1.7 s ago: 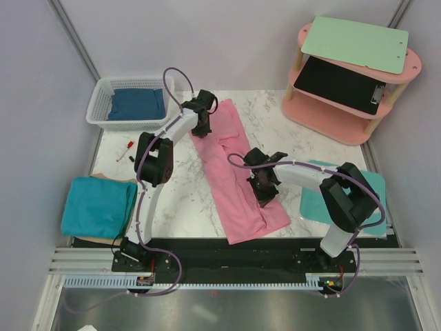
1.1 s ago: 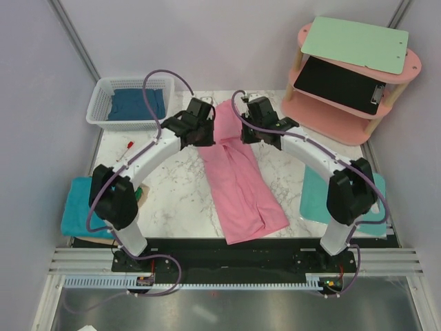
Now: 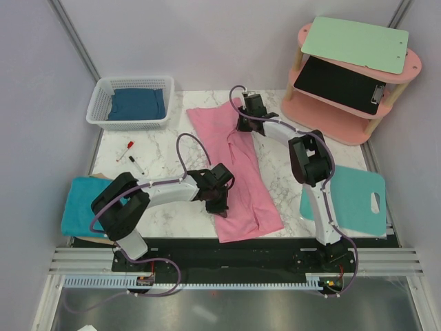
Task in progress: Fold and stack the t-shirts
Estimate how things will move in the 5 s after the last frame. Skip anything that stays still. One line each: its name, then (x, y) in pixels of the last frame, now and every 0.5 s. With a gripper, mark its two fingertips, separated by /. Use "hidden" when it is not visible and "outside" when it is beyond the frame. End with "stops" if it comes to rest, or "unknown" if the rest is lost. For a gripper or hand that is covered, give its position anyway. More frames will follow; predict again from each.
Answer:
robot's left gripper: (226, 215)/(226, 215) (211, 208)/(211, 208) (230, 202)/(244, 204) (247, 221)/(258, 223) (251, 221)/(260, 224) (253, 222)/(262, 224) (254, 221)/(254, 221) (251, 216)/(251, 216) (225, 224)/(240, 226) (208, 221)/(229, 222) (200, 225)/(217, 223)
robot's right gripper: (239, 128)/(239, 128) (251, 123)/(251, 123) (260, 114)/(260, 114) (270, 144)/(271, 144) (271, 143)/(271, 143) (271, 146)/(271, 146) (273, 148)/(274, 148) (269, 152)/(273, 153) (265, 157)/(273, 159) (265, 189)/(273, 192) (259, 223)/(267, 226)

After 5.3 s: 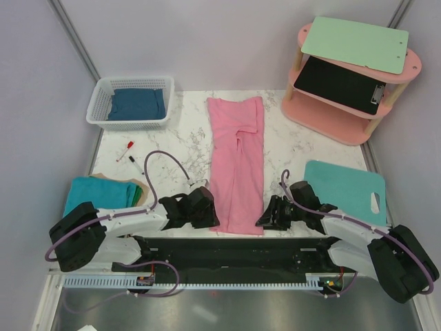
pink t-shirt: (237, 165) (237, 158) (237, 146) (237, 142) (236, 141) (236, 141) (236, 141) (235, 147) (232, 155) (233, 148) (233, 140)
robot's left gripper: (212, 224)/(219, 223) (216, 215)/(216, 215) (215, 180)/(215, 180) (220, 156)/(220, 156) (205, 145)/(224, 140) (201, 174)/(217, 170) (212, 177)/(217, 175) (215, 190)/(215, 190) (211, 186)/(211, 186) (214, 140)/(214, 140) (207, 122)/(214, 118)
robot's right gripper: (256, 224)/(262, 227) (258, 214)/(258, 214) (258, 174)/(258, 174) (264, 155)/(264, 155) (255, 134)/(272, 139) (260, 161)/(275, 166) (256, 173)/(263, 177) (254, 186)/(254, 186) (255, 180)/(255, 180) (254, 139)/(254, 139) (247, 117)/(252, 119)

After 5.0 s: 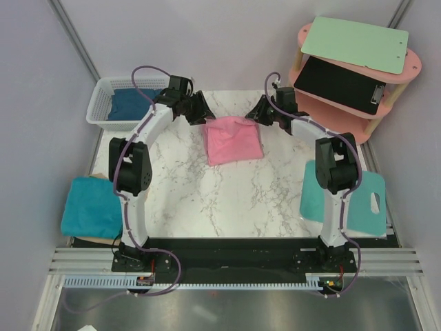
folded teal t-shirt: (98, 207) (98, 207) (98, 207) (98, 207) (98, 207) (108, 200) (126, 188) (144, 176) (150, 172) stops
folded tan t-shirt: (105, 209) (105, 209) (105, 209) (105, 209) (105, 209) (114, 203) (132, 191) (150, 180) (156, 176) stops
robot's left gripper: (207, 122)/(214, 118) (196, 138)/(209, 132) (158, 160)/(178, 155) (131, 193)/(154, 195) (128, 198)/(147, 203) (133, 201)/(133, 201) (169, 170)/(169, 170) (182, 156)/(199, 157) (200, 153)/(217, 149) (207, 151)/(223, 146) (228, 144)/(228, 144)
robot's right gripper: (247, 116)/(252, 119) (253, 116)/(269, 122) (211, 158)/(226, 158) (215, 159)/(230, 161) (233, 156)/(246, 162) (236, 158)/(246, 164) (237, 157)/(248, 164) (241, 159)/(252, 165) (242, 159)/(253, 166) (251, 155)/(262, 162) (256, 155)/(266, 163)

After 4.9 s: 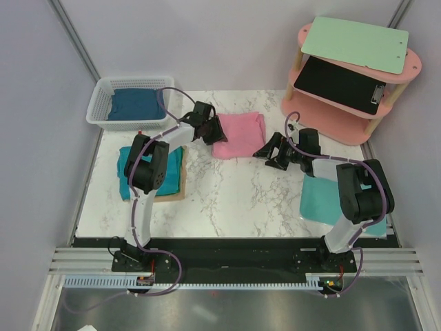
pink t-shirt: (238, 135) (235, 140) (195, 140) (169, 154) (156, 158) (154, 163) (152, 168) stops
robot's left gripper: (222, 143)/(227, 141) (220, 143)/(220, 143) (190, 127)/(190, 127) (157, 148)/(157, 148) (141, 155)/(141, 155) (135, 168)/(135, 168) (115, 168)/(133, 153) (158, 157)/(158, 157) (179, 169)/(179, 169) (180, 166)/(180, 166) (202, 138)/(202, 138)
robot's right gripper: (254, 155)/(265, 163) (258, 155)/(269, 163) (258, 161)/(269, 169) (257, 162)/(267, 170) (256, 164)/(266, 173) (256, 164)/(266, 172) (253, 166)/(263, 174) (249, 169)/(259, 175) stops

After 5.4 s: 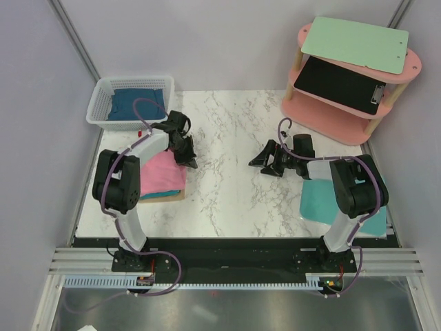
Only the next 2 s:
pink t-shirt: (152, 168) (150, 169) (123, 176) (110, 179) (99, 183)
folded teal t-shirt: (150, 172) (150, 172) (121, 181) (108, 185) (97, 188)
folded tan t-shirt: (156, 176) (156, 176) (127, 184) (115, 188) (105, 192)
robot's left gripper: (197, 167)/(197, 167) (187, 176)/(187, 176) (155, 182)/(155, 182) (132, 189)/(132, 189) (137, 165)/(160, 159)

